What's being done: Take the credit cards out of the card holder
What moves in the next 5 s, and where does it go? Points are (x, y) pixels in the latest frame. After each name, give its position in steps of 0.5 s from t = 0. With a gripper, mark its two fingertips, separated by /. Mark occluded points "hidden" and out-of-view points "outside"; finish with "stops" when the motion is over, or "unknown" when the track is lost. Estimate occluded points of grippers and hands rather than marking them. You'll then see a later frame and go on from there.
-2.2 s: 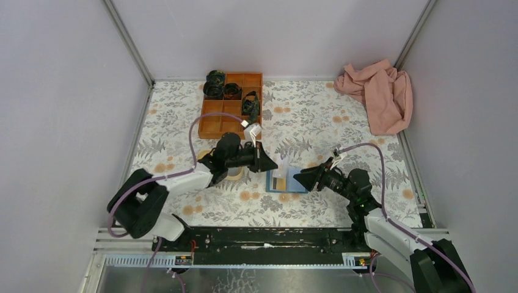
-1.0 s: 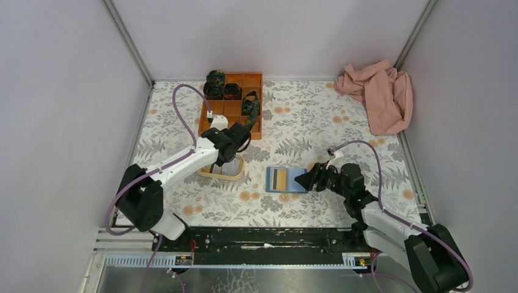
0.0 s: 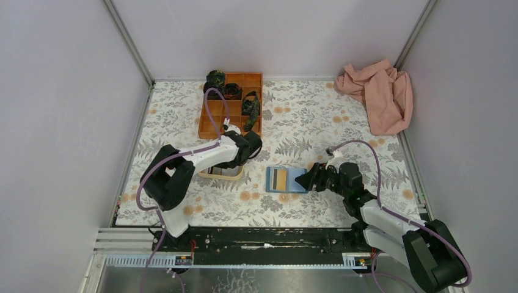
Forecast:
robot's left gripper: (210, 163)/(210, 163) (210, 164)/(211, 164) (209, 160)/(213, 160) (265, 159)/(265, 159) (277, 172)/(277, 172) (279, 179)/(279, 179) (277, 178)/(277, 178) (271, 176)/(271, 176) (273, 179)/(273, 179) (278, 176)/(278, 176) (279, 176)/(279, 176)
robot's right gripper: (296, 178)/(304, 177) (296, 178)/(304, 177) (296, 179)/(304, 177) (294, 177)/(300, 175) (292, 180)/(294, 179) (289, 181)/(293, 180) (287, 180)/(291, 179) (287, 180)/(291, 179) (287, 181)/(291, 180) (287, 179)/(293, 178) (286, 175)/(293, 176)

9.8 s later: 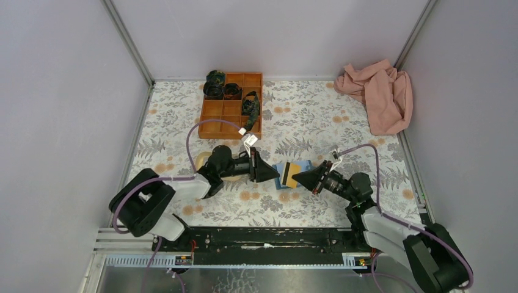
gold card with black stripe: (291, 175) (289, 180) (289, 180) (288, 181) (287, 182) (287, 183) (287, 184) (280, 175) (272, 165) hidden hidden
robot's left gripper: (279, 172)/(281, 174) (278, 173)/(279, 176) (278, 173)/(280, 175) (278, 173)/(280, 175) (281, 176)/(283, 178) (286, 183)/(286, 183) (286, 183)/(286, 183) (285, 181)/(285, 181) (273, 168)/(273, 168) (238, 149)/(238, 149) (217, 152)/(217, 152)

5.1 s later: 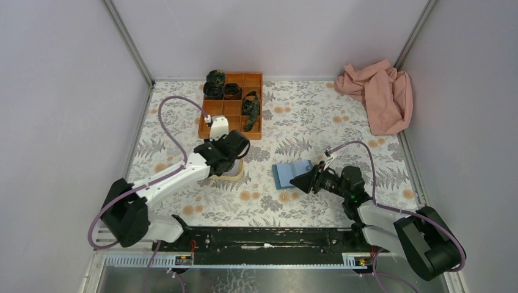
robot's left gripper: (216, 153)/(216, 153) (215, 159)/(215, 159) (214, 163)/(214, 163) (216, 165)/(216, 165) (215, 166)/(218, 167) (214, 160)/(224, 162) (262, 160)/(271, 162) (276, 166)/(283, 167) (279, 167)/(283, 167) stops
robot's right gripper: (290, 180)/(294, 177) (290, 181)/(295, 178) (290, 180)/(295, 178) (290, 181)/(295, 179) (290, 181)/(295, 179) (290, 181)/(295, 179) (295, 175)/(301, 173) (306, 169)/(318, 169) (308, 175)/(313, 175) (299, 175)/(303, 175) (292, 175)/(296, 174)

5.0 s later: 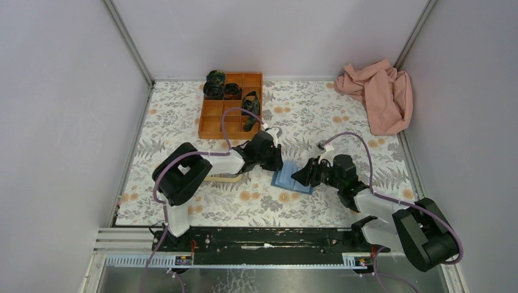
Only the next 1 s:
robot's left gripper: (281, 166)/(284, 167) (268, 159)/(274, 160) (266, 151)/(276, 153)
robot's right gripper: (292, 175)/(296, 174) (291, 173)/(297, 171) (301, 169)/(312, 167)

